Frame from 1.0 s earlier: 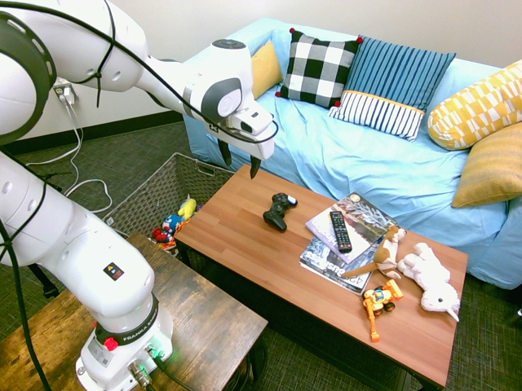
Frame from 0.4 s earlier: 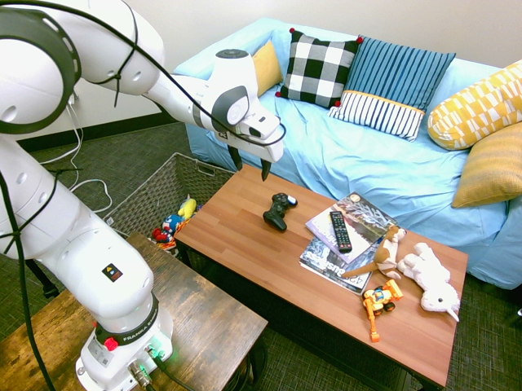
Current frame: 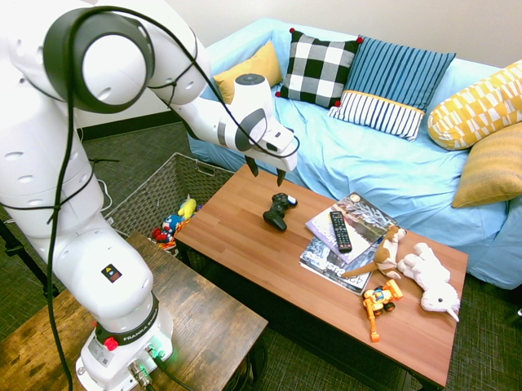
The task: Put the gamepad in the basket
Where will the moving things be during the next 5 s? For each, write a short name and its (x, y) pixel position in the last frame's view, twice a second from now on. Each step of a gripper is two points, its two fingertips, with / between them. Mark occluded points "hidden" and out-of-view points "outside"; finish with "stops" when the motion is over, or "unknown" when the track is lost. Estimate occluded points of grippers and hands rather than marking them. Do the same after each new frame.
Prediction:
black gamepad: (279, 210) (279, 210) (279, 210) (279, 210) (279, 210) (277, 210) (274, 205) (249, 175) (202, 160) (172, 173) (167, 186)
robot gripper: (255, 176)/(279, 186) (262, 191)/(284, 199) (263, 202)/(284, 211) (265, 206)/(285, 215) (266, 208)/(285, 216) (268, 210)/(282, 217) (267, 204)/(278, 210) (241, 174)/(254, 180) (194, 161)/(207, 165) (164, 175)/(177, 178) (159, 188)/(172, 191)

